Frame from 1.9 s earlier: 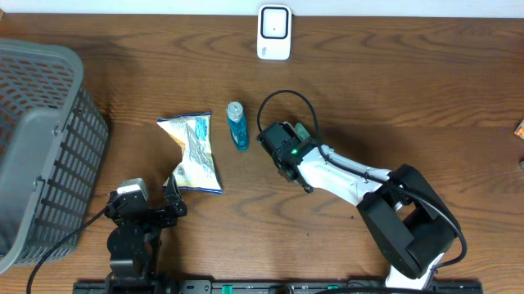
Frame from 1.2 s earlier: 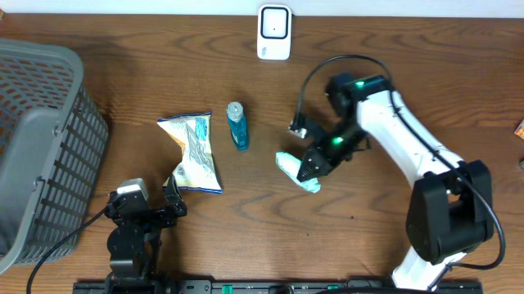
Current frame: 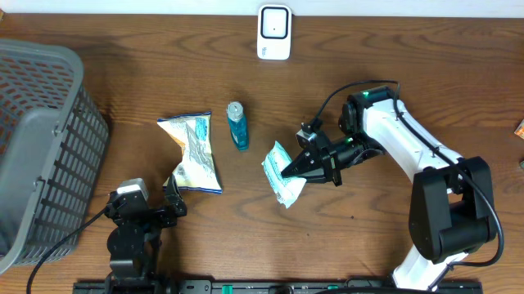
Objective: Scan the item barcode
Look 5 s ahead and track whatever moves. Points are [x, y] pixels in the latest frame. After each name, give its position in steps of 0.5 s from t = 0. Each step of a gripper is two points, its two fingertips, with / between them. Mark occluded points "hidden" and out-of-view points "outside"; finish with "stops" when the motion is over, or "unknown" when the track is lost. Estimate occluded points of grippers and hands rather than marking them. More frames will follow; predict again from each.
mint green wipes packet: [283, 174] [300, 192] [307, 153] [293, 73] [275, 14] hidden hidden hidden [508, 113] stops
right gripper: [282, 176]/[283, 172] [298, 197]/[300, 192] [309, 164]/[311, 159] [293, 86]/[297, 81] [275, 27]/[279, 22] [330, 21]/[335, 14] [404, 28]/[409, 20] [469, 61]/[476, 56] [501, 103]/[512, 105] outside [282, 73]/[287, 56]

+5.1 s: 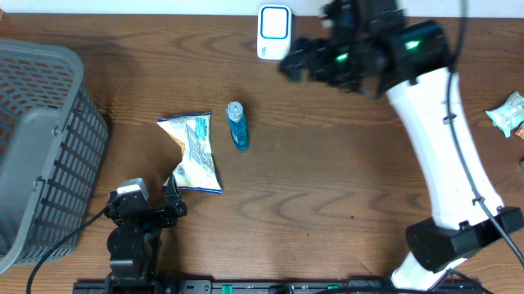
blue mouthwash bottle: [237, 127] [237, 127] [237, 127] [239, 127] [244, 133] [244, 137] stops
right gripper: [282, 73]/[287, 56] [219, 113]/[215, 83] [218, 121]/[239, 107] [224, 130]/[247, 120] [232, 139]/[254, 129] [232, 142]/[254, 144] [227, 122]/[247, 121] [225, 120]/[251, 117] [224, 125]/[259, 119] [224, 136]/[262, 131] [223, 137]/[260, 125]

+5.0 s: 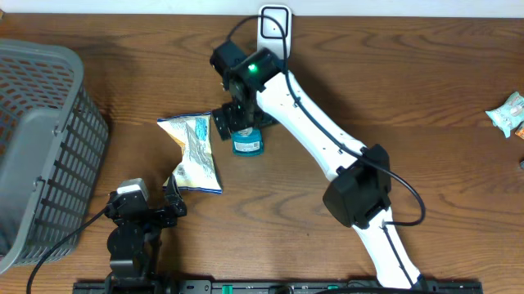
blue mouthwash bottle: [246, 137] [246, 137] [246, 137] [246, 137] [246, 137] [246, 137] [251, 138] [258, 138] [262, 139] [263, 135] [264, 132]
right gripper: [223, 137]/[260, 125] [240, 129]/[265, 147] [288, 143]/[312, 167] [254, 149]/[264, 131] [241, 148]/[250, 127] [234, 146]/[242, 127] [239, 142]/[246, 126] [247, 133]/[252, 123] [252, 129]/[256, 121] [253, 126]/[258, 118] [257, 111]/[262, 103]

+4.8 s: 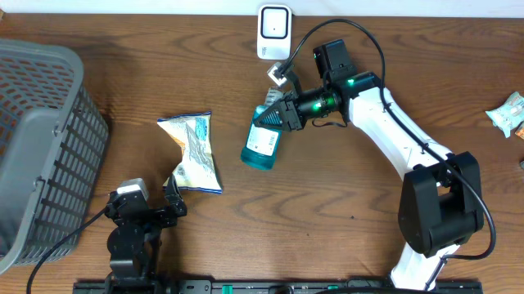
mint green wipes packet: [507, 114] [507, 114] [507, 114] [507, 114] [507, 114] [507, 114] [510, 115] [516, 116] stops
blue mouthwash bottle: [264, 132] hidden hidden hidden hidden hidden [396, 28] hidden [493, 109] stops
white snack bag with blue edges: [192, 153] [192, 153] [192, 153] [192, 153] [192, 153] [192, 153] [192, 153] [192, 153] [192, 153] [192, 153] [202, 159]
right gripper: [254, 123]/[259, 115] [262, 93]/[267, 85] [270, 63]/[276, 54] [291, 43]/[297, 34] [330, 38]/[339, 31] [369, 34]/[380, 27] [414, 51]/[428, 46] [432, 89]/[449, 85] [314, 84]/[321, 71] [212, 123]/[208, 103] [192, 168]/[199, 148]

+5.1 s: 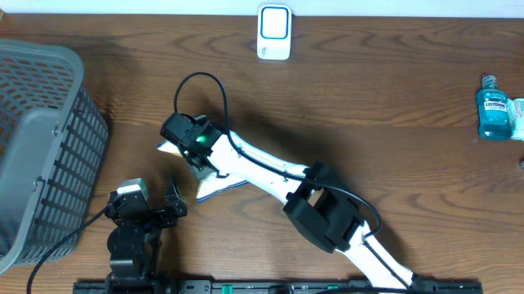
white snack bag with blue edges: [206, 161] [236, 154] [236, 155] [237, 155] [237, 154] [233, 153] [230, 153] stops
right gripper: [197, 174]/[210, 155] [223, 157]/[240, 145] [219, 179]/[237, 163] [229, 158]/[250, 145] [236, 146]/[260, 136] [237, 177]/[262, 166] [234, 173]/[258, 162] [229, 153]/[250, 143] [226, 165]/[245, 156] [223, 159]/[243, 151] [215, 159]/[236, 149]

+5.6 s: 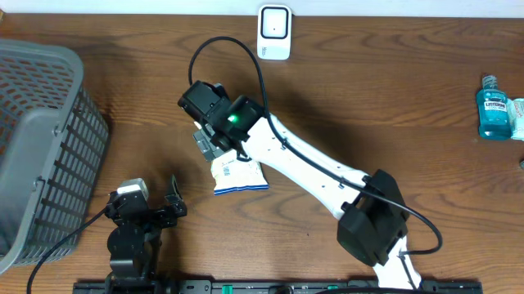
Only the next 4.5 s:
white snack bag with blue edges: [231, 154] [231, 154] [231, 155] [230, 156] [230, 156] [223, 160] [210, 166] [198, 171] [198, 171] [202, 168]
right gripper: [206, 158]/[228, 147] [212, 165]/[232, 170] [218, 160]/[235, 170] [224, 148]/[238, 155] [229, 136]/[240, 139] [227, 131]/[237, 134] [220, 131]/[231, 137] [213, 131]/[224, 139] [202, 155]/[214, 160] [195, 178]/[206, 180]

